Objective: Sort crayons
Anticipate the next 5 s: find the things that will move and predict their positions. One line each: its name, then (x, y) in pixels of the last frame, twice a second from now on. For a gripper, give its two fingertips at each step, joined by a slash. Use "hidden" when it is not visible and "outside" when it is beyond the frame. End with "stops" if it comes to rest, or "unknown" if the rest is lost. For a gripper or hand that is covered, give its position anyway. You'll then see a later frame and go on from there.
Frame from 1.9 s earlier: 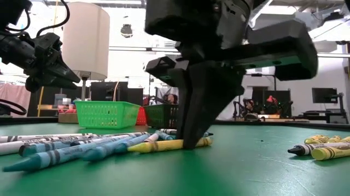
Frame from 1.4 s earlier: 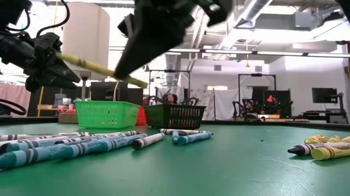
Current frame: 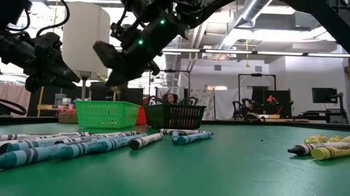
yellow crayon: (109, 84) (111, 94) (112, 100) hidden hidden hidden hidden hidden hidden hidden hidden
yellow crayon: (317, 140) (317, 140) (317, 140) (317, 140) (317, 140) (317, 140) (317, 140) (317, 140) (323, 141) (314, 140) (296, 136)
yellow crayon: (335, 152) (335, 152) (335, 152) (335, 152) (335, 152) (335, 152) (335, 152) (335, 152) (348, 159) hidden hidden
robot's right gripper: (111, 85)/(111, 85) (112, 96)/(112, 96) (115, 101)/(117, 101) (109, 77)/(113, 77) (208, 54)/(207, 55) (302, 83)/(295, 83) (306, 118)/(298, 118) (310, 127)/(301, 127) (324, 146)/(313, 144) (297, 142)/(293, 141) (283, 138)/(283, 138)

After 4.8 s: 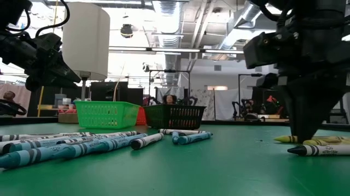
yellow crayon: (306, 139) (282, 132) (234, 101) (186, 70) (159, 67) (139, 72) (118, 76) hidden hidden hidden hidden
robot's right gripper: (291, 141)/(291, 141) (268, 130)/(268, 130) (252, 114)/(252, 114) (187, 69)/(187, 69) (132, 22)/(132, 22) (112, 34)/(112, 34) (112, 69)/(112, 69) (114, 81)/(114, 81) (117, 91)/(117, 91) (116, 91)/(119, 92) (128, 65)/(130, 67)

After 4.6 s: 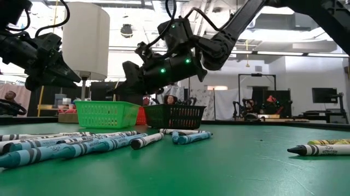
yellow crayon: (334, 143) (334, 143) (334, 143) (334, 143) (334, 143) (334, 143) (331, 143) (314, 135) (266, 109) (148, 47) (113, 37)
robot's right gripper: (116, 90)/(119, 90) (138, 61)/(140, 63) (258, 60)/(254, 65) (302, 110)/(293, 109) (325, 138)/(311, 135) (319, 139)/(306, 136) (315, 153)/(304, 150) (301, 149)/(300, 149) (230, 98)/(230, 98) (134, 25)/(134, 25) (113, 19)/(113, 19)

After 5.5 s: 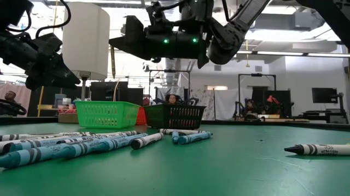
yellow crayon: (113, 62) (116, 67) (115, 76) (117, 83) (119, 89) (118, 96) hidden hidden hidden hidden hidden
robot's right gripper: (115, 42)/(115, 42) (117, 48)/(117, 48) (116, 57)/(116, 57) (117, 63)/(117, 63) (117, 68)/(118, 68) (116, 75)/(116, 75) (115, 75)/(117, 76) (114, 65)/(116, 66) (195, 80)/(196, 82) outside/(345, 98) (333, 97)/(325, 97)

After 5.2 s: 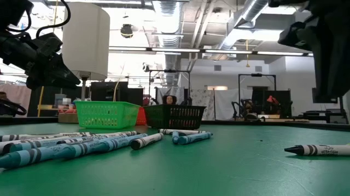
robot's right gripper: (329, 93)/(320, 94) outside (349, 129)/(338, 128) (343, 129)/(332, 127) outside/(342, 127) outside/(345, 129) outside outside/(332, 126) outside/(342, 126) outside/(348, 140) outside/(343, 154)

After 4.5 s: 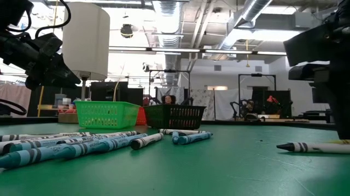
yellow crayon: (343, 142) (342, 142) (320, 136) (227, 101) (162, 53) (111, 39) (104, 67) (110, 81) hidden hidden hidden
robot's right gripper: outside/(348, 140) outside/(343, 154) (314, 142)/(314, 141) (220, 103)/(220, 103) (160, 69)/(160, 69) (114, 31)/(114, 32) (105, 67)/(106, 67) (109, 77)/(112, 78) (116, 35)/(118, 37) (177, 32)/(179, 35) (245, 25)/(245, 28)

